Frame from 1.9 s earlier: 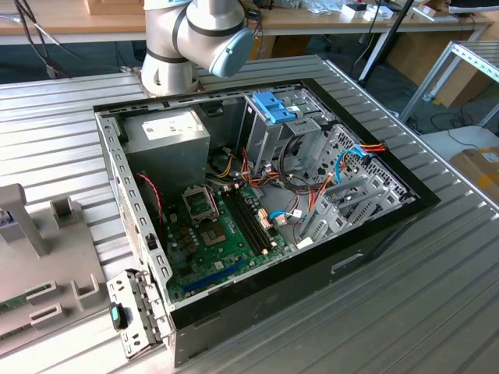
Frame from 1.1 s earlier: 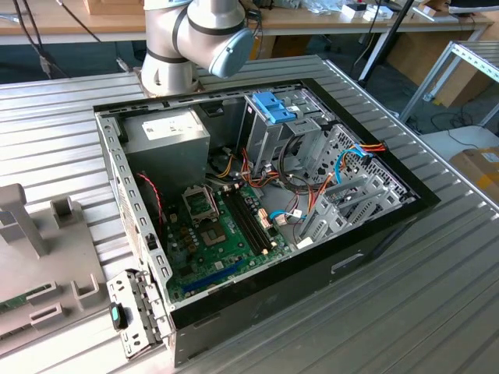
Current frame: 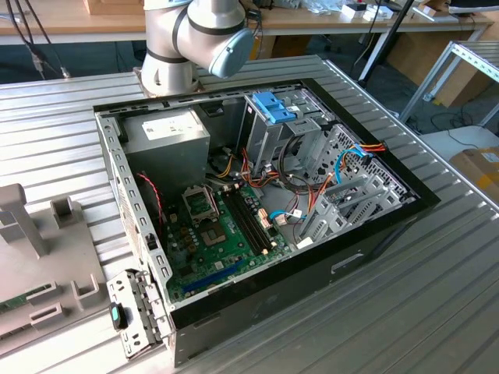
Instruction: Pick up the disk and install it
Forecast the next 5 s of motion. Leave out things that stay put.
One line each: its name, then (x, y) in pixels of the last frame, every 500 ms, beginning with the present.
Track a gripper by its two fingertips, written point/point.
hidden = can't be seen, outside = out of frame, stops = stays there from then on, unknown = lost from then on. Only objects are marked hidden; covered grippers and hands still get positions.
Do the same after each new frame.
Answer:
hard disk in blue caddy: hidden hidden hidden hidden hidden hidden hidden (1, 127) (1, 125) (3, 117) (4, 105)

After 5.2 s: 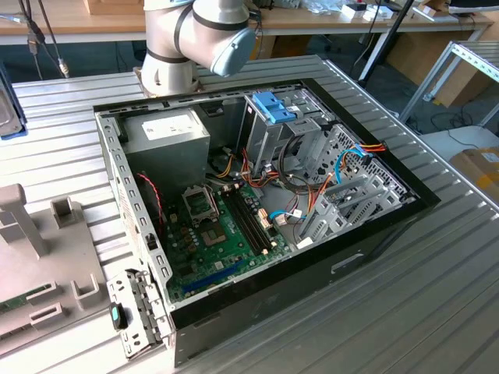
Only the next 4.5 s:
hard disk in blue caddy: (5, 101) (8, 86) (12, 75) (17, 67) (24, 64) (31, 62) (41, 61) (51, 59) (61, 57) (72, 56)
gripper: outside outside outside outside outside outside outside (2, 16)/(6, 29) (16, 15)/(21, 28) (37, 14)/(42, 27)

